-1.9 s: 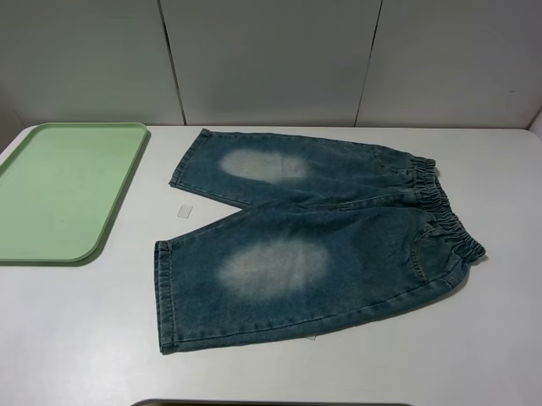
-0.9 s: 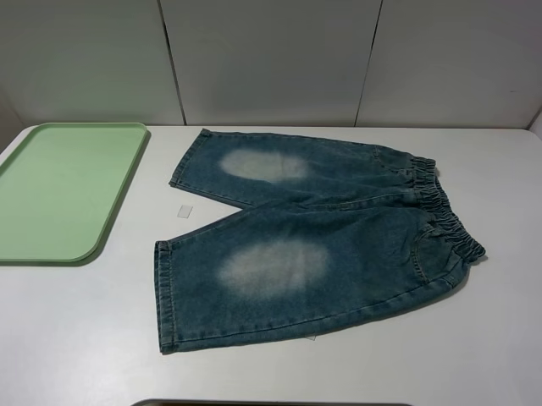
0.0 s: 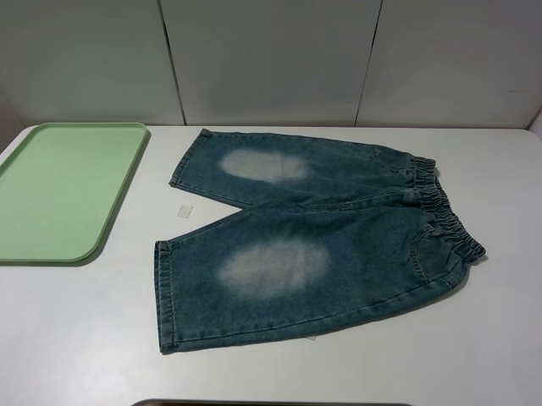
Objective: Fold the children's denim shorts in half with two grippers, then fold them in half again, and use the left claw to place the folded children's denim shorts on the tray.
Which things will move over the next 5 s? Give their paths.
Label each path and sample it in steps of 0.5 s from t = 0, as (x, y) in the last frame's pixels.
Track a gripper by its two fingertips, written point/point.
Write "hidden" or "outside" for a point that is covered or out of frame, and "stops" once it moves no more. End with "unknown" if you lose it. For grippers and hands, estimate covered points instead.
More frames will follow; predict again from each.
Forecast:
left gripper: outside outside outside outside outside outside (35, 167)/(61, 257) (83, 177)/(93, 259) (115, 207)/(121, 285) (152, 221)/(147, 295) (168, 230)/(161, 302)
right gripper: outside outside outside outside outside outside (531, 233)/(494, 325) (503, 211)/(490, 292) (450, 219)/(458, 293) (452, 212)/(463, 283) (450, 233)/(474, 301)

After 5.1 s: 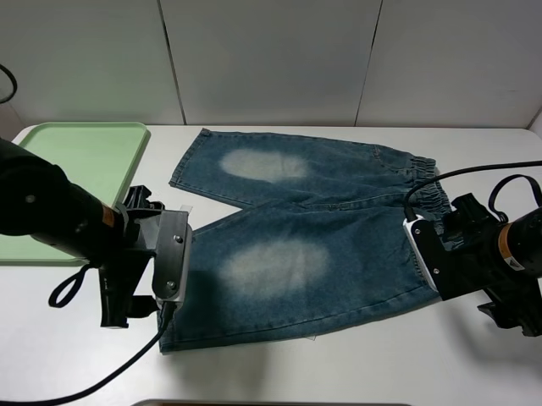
left gripper: (169, 232)/(163, 304) (182, 253)/(166, 328) (183, 262)/(167, 337) (188, 273)/(172, 348) (195, 289)/(176, 368) (186, 299)/(160, 374) (193, 279)/(178, 352) (190, 286)/(174, 356) (193, 304)/(185, 340) (197, 309)/(192, 329) (200, 306)/(196, 321)
right gripper: (449, 240)/(478, 308) (447, 239)/(476, 307) (446, 239)/(473, 306) (443, 232)/(466, 300) (438, 221)/(452, 289) (434, 213)/(445, 280) (434, 213)/(443, 280) (433, 213)/(441, 279) (432, 206)/(436, 272) (430, 212)/(437, 277) (428, 226)/(443, 290)

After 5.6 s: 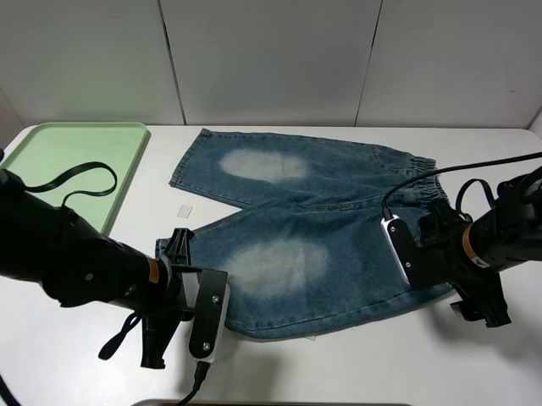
blue denim shorts: (308, 235) (308, 235) (308, 235) (308, 235) (307, 233) (315, 225) (322, 217) (321, 206) (320, 195) (320, 183) (321, 171)
left gripper: (203, 303)/(202, 311) (204, 302)/(202, 310) (204, 300)/(202, 309) (204, 300)/(202, 309) (204, 300)/(202, 309) (199, 293)/(197, 302) (193, 286)/(192, 294) (194, 233)/(194, 241) (194, 180)/(196, 187) (193, 143)/(195, 150) (190, 126)/(193, 132)
right gripper: (425, 244)/(451, 305) (434, 242)/(461, 302) (444, 240)/(471, 298) (444, 248)/(455, 272) (441, 255)/(445, 262) (461, 243)/(464, 251) (481, 232)/(483, 240) (472, 224)/(475, 232) (464, 216)/(468, 223) (456, 200)/(460, 207) (448, 174)/(453, 181)

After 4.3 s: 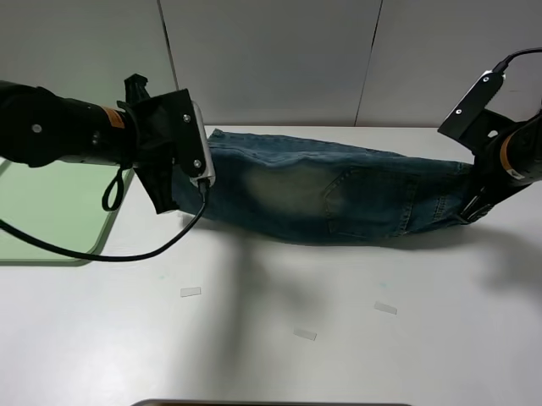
blue denim shorts: (320, 189) (321, 177) (322, 164) (324, 169) (327, 178) stops
left gripper: (195, 151)/(196, 157) (192, 133)/(194, 140) (189, 116)/(191, 123) (177, 92)/(192, 111) (167, 62)/(195, 95) (179, 13)/(203, 46) outside outside outside outside outside
right gripper: (459, 211)/(463, 218) (451, 186)/(456, 192) (444, 160)/(449, 166) (452, 124)/(450, 139) (466, 84)/(456, 108) (491, 40)/(476, 65) outside outside outside outside outside

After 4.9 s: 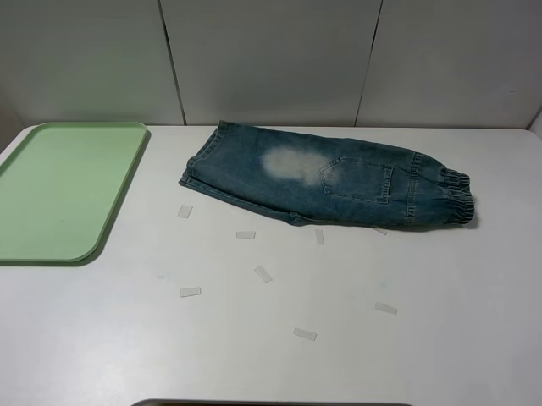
right gripper: outside outside outside outside outside (435, 28)/(508, 21) (405, 60)/(495, 59) (411, 101)/(490, 107) (431, 143)/(489, 154) (434, 168)/(480, 183) (422, 172)/(461, 185)

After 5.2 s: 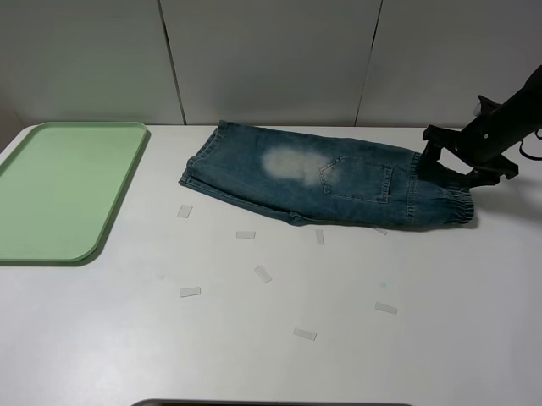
blue denim shorts: (327, 178) (325, 179) (366, 190) (429, 202) (415, 196) (397, 191) (390, 188) (372, 182) (358, 177) (346, 175) (336, 174)
right gripper: (418, 173)/(456, 185) (421, 177)/(430, 178) (473, 189)/(480, 190) (513, 165)/(520, 166) (430, 141)/(438, 141) (373, 143)/(380, 143) (354, 145)/(362, 146) (337, 136)/(345, 137) (324, 122)/(331, 123) (302, 130)/(311, 133) (267, 112)/(304, 126)

